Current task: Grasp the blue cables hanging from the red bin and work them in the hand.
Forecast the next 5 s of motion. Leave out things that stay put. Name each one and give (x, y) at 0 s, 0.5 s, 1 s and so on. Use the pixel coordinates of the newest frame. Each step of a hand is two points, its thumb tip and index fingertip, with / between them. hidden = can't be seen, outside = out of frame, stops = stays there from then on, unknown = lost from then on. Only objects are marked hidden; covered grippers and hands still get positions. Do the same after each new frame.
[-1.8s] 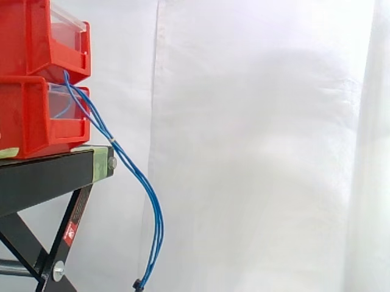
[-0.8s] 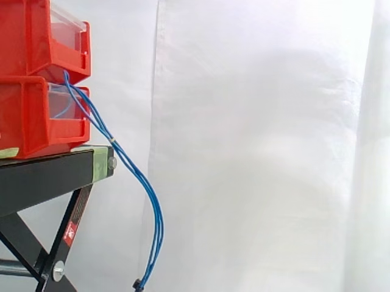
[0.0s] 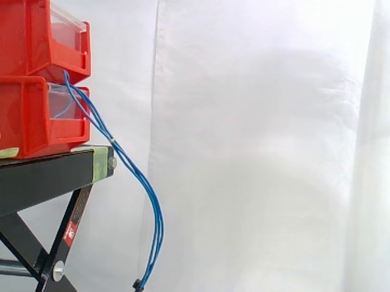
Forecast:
five-fingered robot hand: outside outside outside (383, 1)/(261, 30) (389, 8)/(280, 100) (385, 20)/(250, 105) (360, 43)/(239, 119) (341, 89)/(239, 148) (315, 133)/(233, 176) (264, 144)/(198, 182) (217, 144)/(158, 180)

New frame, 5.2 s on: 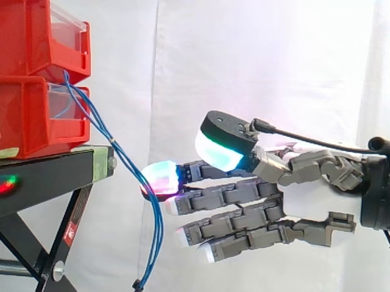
blue cable bundle: (146, 186) (146, 186) (142, 188) (143, 185) (145, 182) (169, 180) (184, 171) (191, 159) (198, 146) stops
five-fingered robot hand: (199, 144)/(142, 179) (177, 195)/(120, 226) (151, 213)/(99, 248) (136, 207)/(85, 244) (121, 201)/(71, 241) (117, 218)/(64, 259) (118, 213)/(68, 267) (121, 190)/(77, 265) (124, 167)/(87, 263) (121, 170)/(100, 260) (119, 171)/(104, 258)

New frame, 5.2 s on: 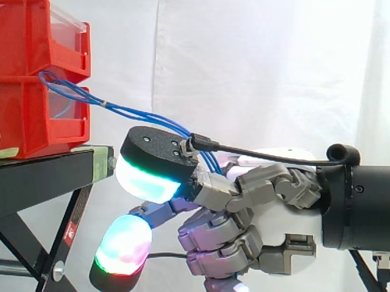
five-fingered robot hand: (119, 171)/(104, 258) (118, 170)/(103, 257) (118, 170)/(102, 256) (117, 169)/(101, 255) (116, 167)/(98, 254) (116, 167)/(96, 254) stops

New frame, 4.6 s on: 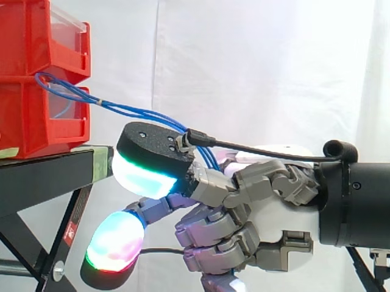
blue cable bundle: (194, 142) (194, 142) (194, 142) (194, 142) (195, 144) (198, 151) (206, 142) (219, 116) (230, 114) (239, 119) (247, 121)
five-fingered robot hand: (115, 168)/(94, 254) (115, 168)/(93, 254) (115, 168)/(93, 254) (115, 168)/(93, 254) (115, 171)/(94, 257) (118, 184)/(100, 271) (124, 169)/(111, 254) (136, 122)/(120, 201) (153, 113)/(136, 179) (169, 103)/(154, 160) (183, 92)/(169, 141)

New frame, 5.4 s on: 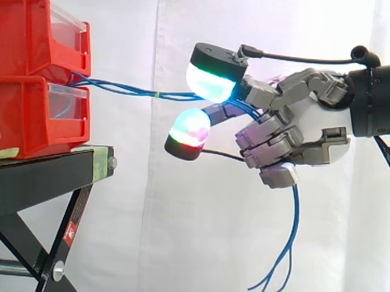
blue cable bundle: (252, 111) (258, 106) (257, 95) (256, 83) (253, 67) (252, 68) (254, 76) (251, 69) (248, 62) (247, 62) (245, 57)
five-fingered robot hand: (190, 82)/(175, 129) (199, 77)/(190, 128) (201, 66)/(191, 117) (203, 52)/(192, 102) (198, 41)/(189, 81) (196, 45)/(189, 82) (198, 59)/(192, 93) (194, 56)/(190, 83) (191, 49)/(187, 74) (189, 50)/(185, 75) (186, 44)/(182, 69)

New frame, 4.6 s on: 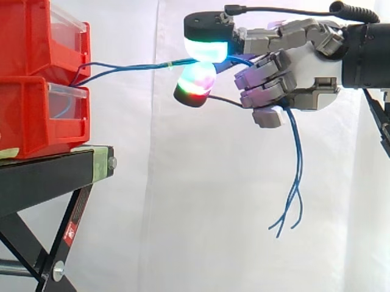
blue cable bundle: (247, 61) (244, 56) (241, 54) (238, 51) (233, 47) (228, 43) (224, 39) (221, 34) (218, 28) (216, 25) (215, 22)
five-fingered robot hand: (188, 50)/(184, 75) (186, 43)/(181, 68) (181, 41)/(177, 66) (177, 38)/(172, 64) (172, 35)/(168, 60) (167, 32)/(164, 56) (163, 29)/(161, 52) (162, 25)/(158, 48) (161, 22)/(156, 44) (159, 20)/(154, 42) (158, 19)/(152, 40)

